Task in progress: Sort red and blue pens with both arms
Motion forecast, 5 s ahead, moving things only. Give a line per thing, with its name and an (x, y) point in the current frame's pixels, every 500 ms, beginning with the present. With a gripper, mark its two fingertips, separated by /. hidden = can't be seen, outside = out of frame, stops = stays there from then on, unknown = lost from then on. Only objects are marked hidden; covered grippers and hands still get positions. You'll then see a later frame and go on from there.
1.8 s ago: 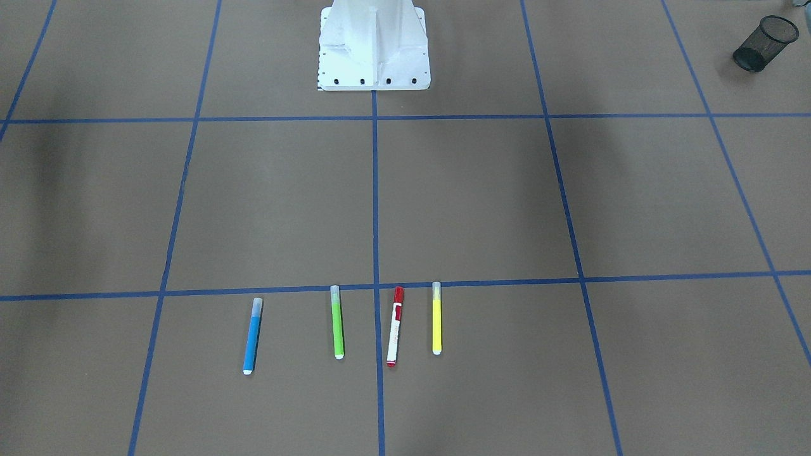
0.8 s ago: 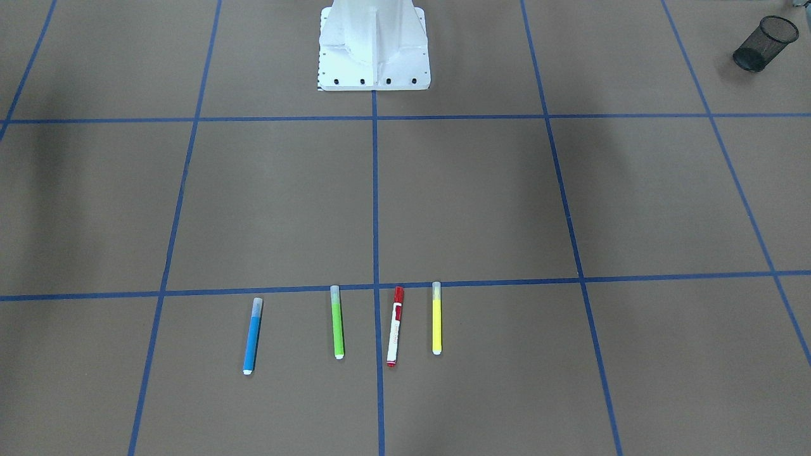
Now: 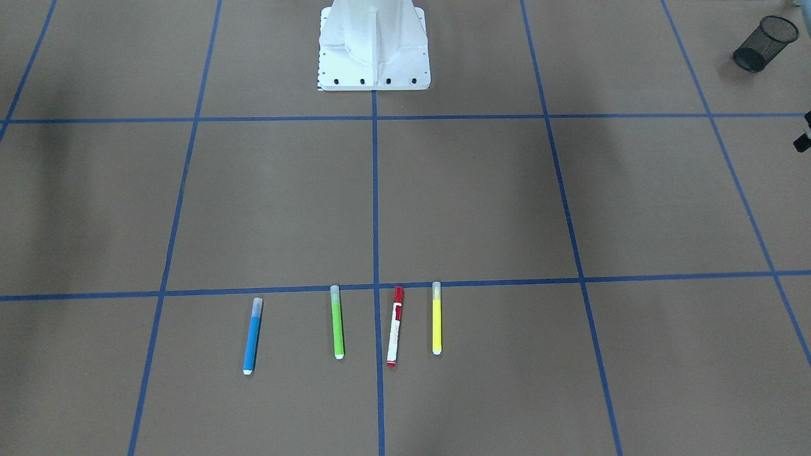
robot's left gripper: outside/(787, 149) (810, 160)/(763, 150) (786, 164)/(738, 153) (671, 191)/(621, 177) (565, 227)/(515, 212) (467, 290)/(419, 275) (425, 331)/(382, 318) (418, 353)/(379, 341) (411, 351)/(374, 341) (403, 350)/(381, 344) (400, 350)/(383, 346)

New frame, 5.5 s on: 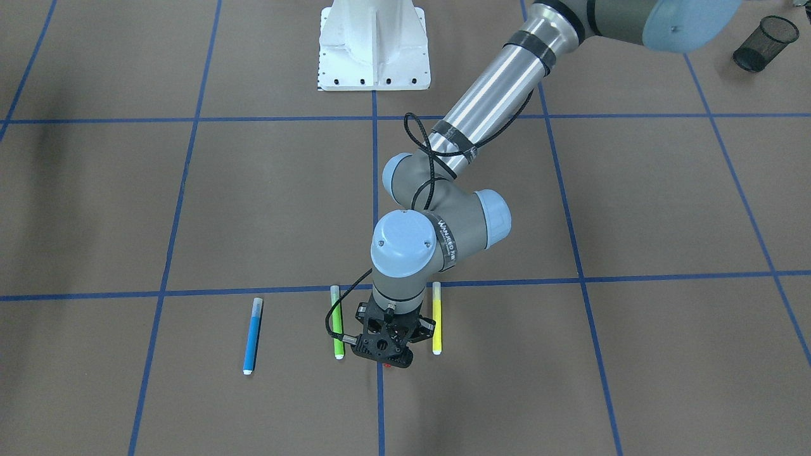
red and white marker pen: (392, 328) (432, 307) (483, 285) (629, 247) (729, 203) (788, 176) hidden hidden (808, 22) (805, 23) (801, 23)
robot's left gripper: (392, 349)/(384, 348) (386, 347)/(377, 345) (480, 306)/(471, 305) (634, 263)/(626, 263) (752, 228)/(744, 227) outside outside outside outside outside outside/(809, 24)
robot's right gripper: outside outside outside outside outside outside (51, 228)/outside (68, 233)/(9, 240) stops

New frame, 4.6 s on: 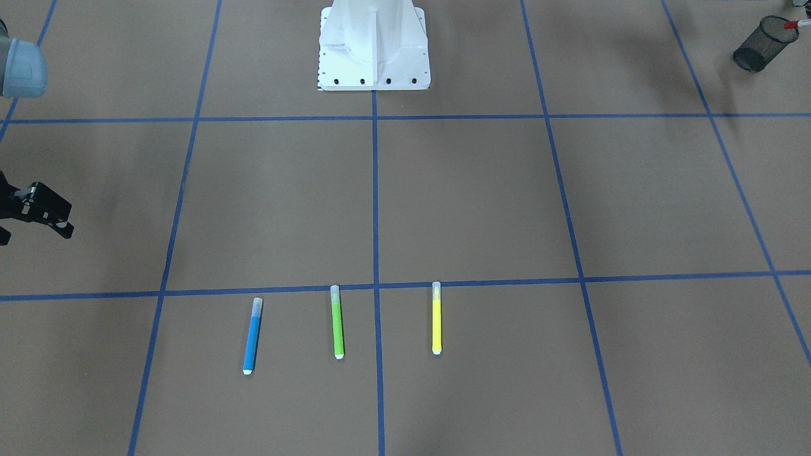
red and white marker pen: (805, 23) (800, 24) (794, 25) (789, 25) (788, 27) (783, 32) (773, 42) stops
robot's left gripper: outside outside/(807, 24) (805, 24)/(800, 26) (800, 26)/(795, 27) (798, 26)/(793, 27) (806, 19)/(780, 26) outside outside outside outside outside
robot's right gripper: (68, 235)/(9, 241) (69, 235)/(10, 241) (69, 235)/(10, 241) (69, 235)/(10, 241) (69, 235)/(10, 241) (69, 235)/(10, 242) (71, 236)/(12, 242) (85, 237)/(27, 242) (151, 252)/(98, 252) (226, 309)/(177, 304) (263, 347)/(220, 344)

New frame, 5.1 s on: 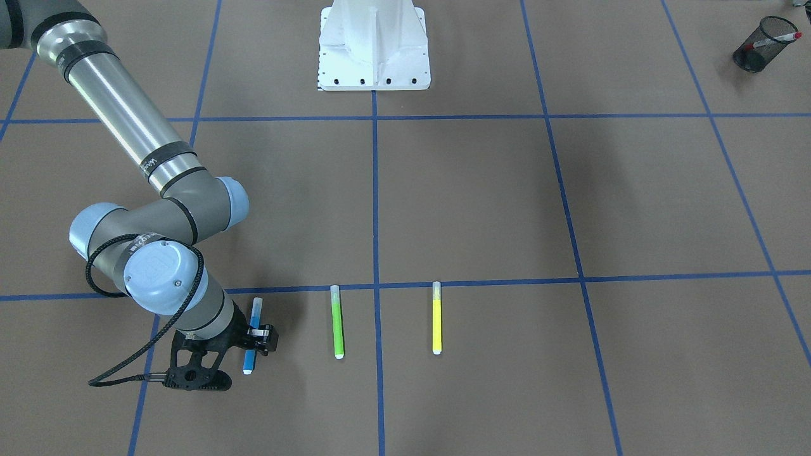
blue pen: (252, 336) (254, 336) (256, 336) (216, 320) (142, 292) (99, 275) hidden hidden hidden hidden hidden
robot's right gripper: (267, 350)/(226, 348) (271, 354)/(242, 353) (262, 354)/(253, 354) (253, 362)/(243, 361) (184, 337)/(174, 336) (31, 262)/(21, 260) outside outside outside outside outside

